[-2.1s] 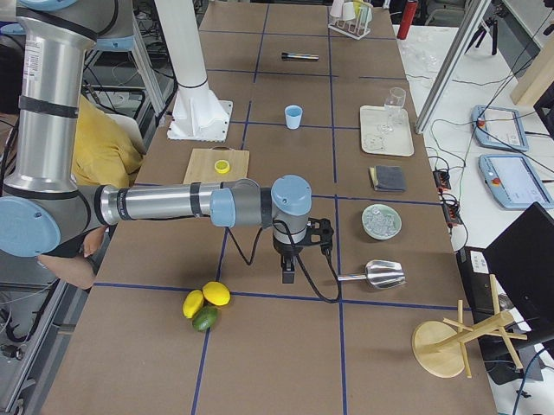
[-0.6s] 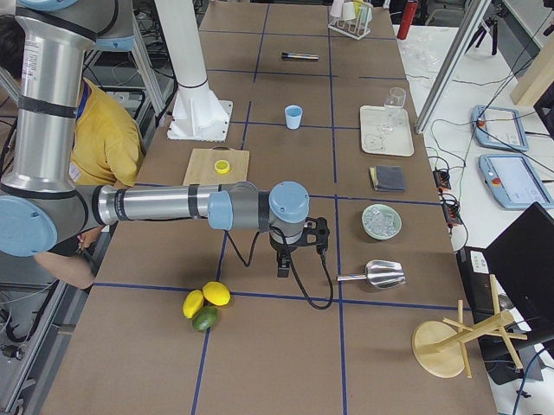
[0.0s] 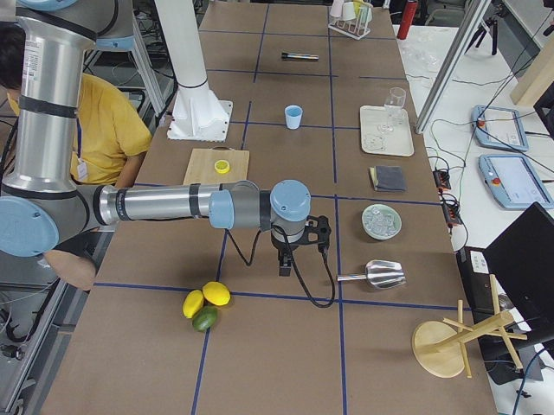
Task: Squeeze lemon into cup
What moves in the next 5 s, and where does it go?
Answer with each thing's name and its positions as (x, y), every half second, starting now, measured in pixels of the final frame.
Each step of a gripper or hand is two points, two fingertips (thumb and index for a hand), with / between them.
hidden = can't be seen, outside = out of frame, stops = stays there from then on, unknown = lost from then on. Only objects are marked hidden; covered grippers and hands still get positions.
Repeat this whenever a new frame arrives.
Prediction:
human hand: outside outside outside outside outside outside outside (86, 222)/(85, 229) (89, 234)/(87, 241) (94, 251)/(90, 258) outside
robot's right gripper: (284, 239)/(284, 268) (284, 239)/(284, 268) (284, 239)/(284, 268) (285, 238)/(284, 267) (284, 224)/(286, 252) (276, 187)/(278, 211) (246, 150)/(246, 170) (227, 147)/(227, 164) (226, 150)/(225, 167) (224, 156)/(223, 172) (224, 158)/(223, 173)

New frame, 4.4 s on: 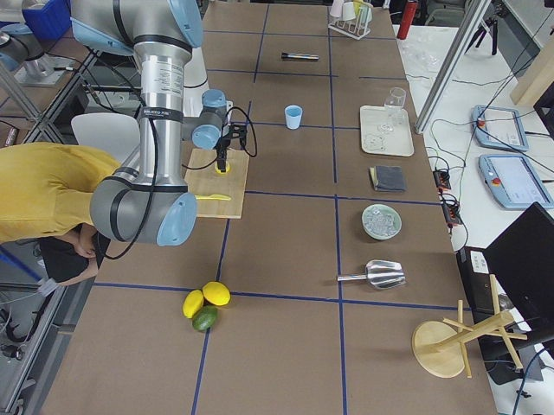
lemon slice: (222, 165) (222, 165) (222, 165) (222, 165) (222, 164) (222, 162) (228, 156) (245, 140) (266, 123) (292, 108) (293, 107)
robot's right gripper: (224, 155)/(223, 171) (224, 157)/(223, 173) (225, 159)/(224, 174) (225, 161)/(224, 173) (225, 161)/(224, 171) (225, 158)/(225, 166) (225, 153)/(224, 161) (238, 137)/(238, 145) (269, 115)/(268, 124) (294, 101)/(292, 110) (301, 99)/(298, 108)

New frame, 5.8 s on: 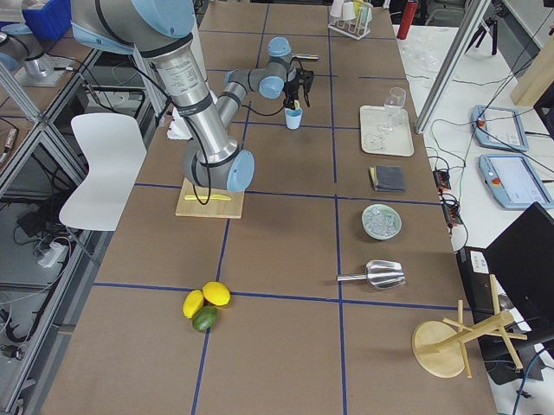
robot's left gripper: outside outside outside (308, 5)/(304, 8) (307, 23)/(306, 28) (308, 36)/(308, 43) (308, 45)/(308, 54) (306, 49)/(306, 58) (304, 52)/(304, 60) stops
robot's right gripper: (296, 100)/(293, 109) (297, 98)/(293, 110) (300, 95)/(295, 110) (298, 115)/(293, 133) (289, 141)/(286, 161) (286, 152)/(284, 173) stops

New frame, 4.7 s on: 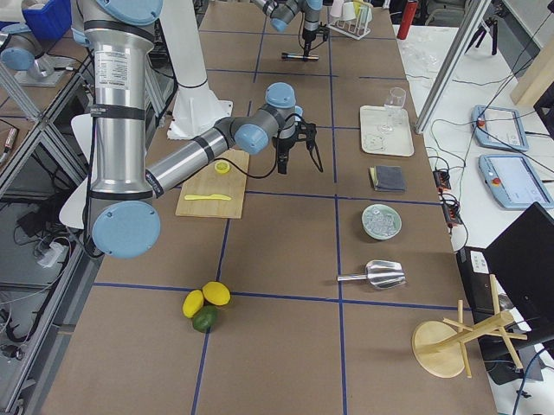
metal muddler with black tip: (299, 57) (301, 54) (304, 52) (308, 50) (309, 53) (307, 69) (306, 81) (304, 89) (302, 96) (299, 101) (299, 103)
robot's left gripper: (304, 55)/(303, 59) (306, 54)/(305, 56) (311, 48)/(308, 50) (317, 48)/(313, 49) (327, 41)/(322, 43) (318, 63)/(313, 66) (313, 77)/(309, 80) (311, 83)/(307, 86) (307, 90)/(303, 93) (305, 96)/(301, 99) (304, 98)/(301, 101)

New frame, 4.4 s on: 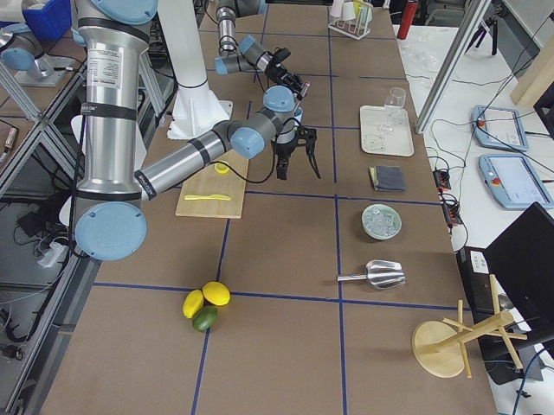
metal muddler with black tip: (299, 101) (299, 103) (299, 104) (299, 106) (298, 103) (303, 89) (314, 64) (317, 49) (310, 46) (304, 42) (303, 45)
robot's left gripper: (305, 95)/(301, 99) (304, 98)/(301, 101) (304, 98)/(301, 101) (304, 99)/(300, 102) (304, 97)/(300, 100) (312, 74)/(308, 78) (325, 51)/(321, 54) (332, 44)/(329, 47) (324, 41)/(322, 43) (307, 40)/(307, 43) (305, 46)/(305, 49)
robot's right gripper: (287, 157)/(284, 178) (287, 157)/(284, 178) (287, 157)/(284, 178) (287, 157)/(284, 178) (287, 157)/(284, 178) (292, 159)/(288, 180) (295, 170)/(291, 192) (296, 182)/(294, 206) (296, 187)/(293, 211) (295, 204)/(294, 229) (294, 208)/(292, 234)

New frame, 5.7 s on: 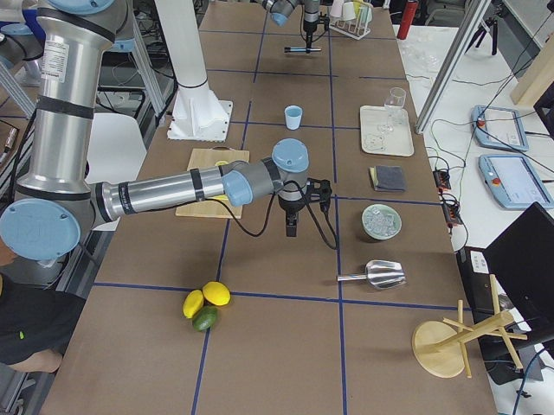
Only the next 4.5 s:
robot's left gripper: (306, 48)/(306, 51) (306, 49)/(306, 52) (305, 50)/(305, 54) (307, 43)/(306, 52) (321, 15)/(317, 22) outside/(317, 2) outside outside outside outside
robot's right gripper: (293, 208)/(292, 233) (293, 207)/(291, 233) (293, 207)/(291, 233) (293, 207)/(291, 233) (295, 217)/(294, 243) (297, 235)/(297, 263) (304, 256)/(306, 285) (301, 255)/(302, 285) (289, 245)/(290, 274) (288, 244)/(288, 273)

